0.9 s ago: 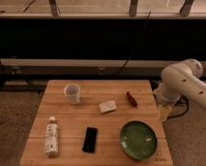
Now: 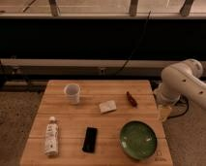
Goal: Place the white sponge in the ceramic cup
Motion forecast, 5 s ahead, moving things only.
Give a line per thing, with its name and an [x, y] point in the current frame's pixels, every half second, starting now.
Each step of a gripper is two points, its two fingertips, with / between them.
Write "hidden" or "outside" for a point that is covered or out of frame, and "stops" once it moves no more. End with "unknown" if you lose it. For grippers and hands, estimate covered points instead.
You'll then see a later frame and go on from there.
robot's right gripper: [159, 121]/[153, 98] [159, 121]/[153, 98] [153, 118]/[146, 96] [148, 116]/[141, 94] [144, 114]/[136, 93] [138, 113]/[130, 92] [134, 112]/[126, 92] [131, 113]/[123, 94] [129, 113]/[120, 95] [126, 114]/[116, 96] [124, 114]/[114, 97]

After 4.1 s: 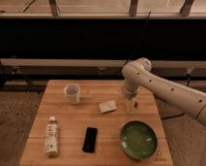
robot's right gripper: [128, 113]/[119, 95] [126, 114]/[116, 96] [124, 114]/[114, 97] [123, 114]/[112, 98] [123, 114]/[112, 99] [123, 113]/[111, 98] [123, 113]/[111, 99] [122, 112]/[110, 99] [122, 112]/[110, 99] [117, 115]/[104, 102] [114, 115]/[103, 104]

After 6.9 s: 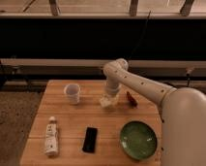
white sponge: [108, 101] [103, 98] [99, 95] [94, 92] [90, 89] [86, 86] [81, 85] [78, 86] [75, 86] [72, 87] [70, 87]
robot's right gripper: [110, 104]/[107, 101] [108, 97]/[104, 94] [104, 92]/[100, 89] [98, 89]/[95, 87] [94, 88]/[90, 85] [89, 87]/[85, 85] [86, 87]/[82, 85] [83, 87]/[79, 85] [82, 88]/[77, 85] [73, 89]/[68, 87] [78, 91]/[66, 86]

